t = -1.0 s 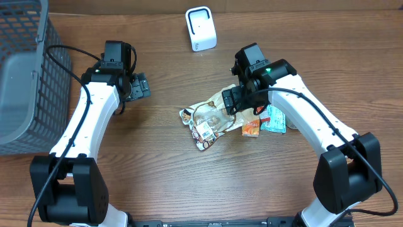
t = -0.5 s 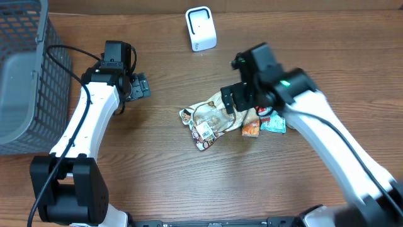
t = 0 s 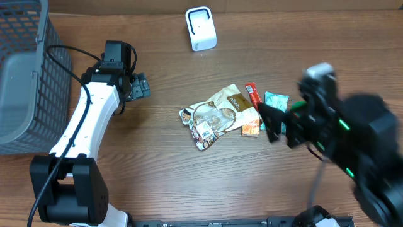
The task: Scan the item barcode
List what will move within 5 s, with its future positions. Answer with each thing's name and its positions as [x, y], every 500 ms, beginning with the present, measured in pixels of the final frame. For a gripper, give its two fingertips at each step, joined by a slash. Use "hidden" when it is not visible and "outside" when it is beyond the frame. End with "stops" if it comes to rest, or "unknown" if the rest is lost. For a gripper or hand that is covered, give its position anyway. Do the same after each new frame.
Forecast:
robot's left gripper: [112, 98]/[141, 89] [112, 98]/[141, 89] [112, 98]/[141, 89] [112, 98]/[141, 89] [112, 98]/[141, 89] [112, 98]/[141, 89] [115, 93]/[146, 85] [94, 84]/[132, 74] [90, 129]/[129, 119] [82, 118]/[119, 113] [67, 128]/[109, 137]
robot's right gripper: [262, 108]/[301, 92] [302, 148]/[343, 134] [291, 137]/[330, 119] [265, 135]/[295, 124] stops

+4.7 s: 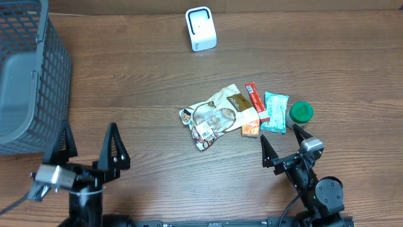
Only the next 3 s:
robot's left gripper: [71, 119]/[111, 121] [79, 123]/[118, 130] [108, 126]/[139, 126] [113, 132]/[144, 132] stops

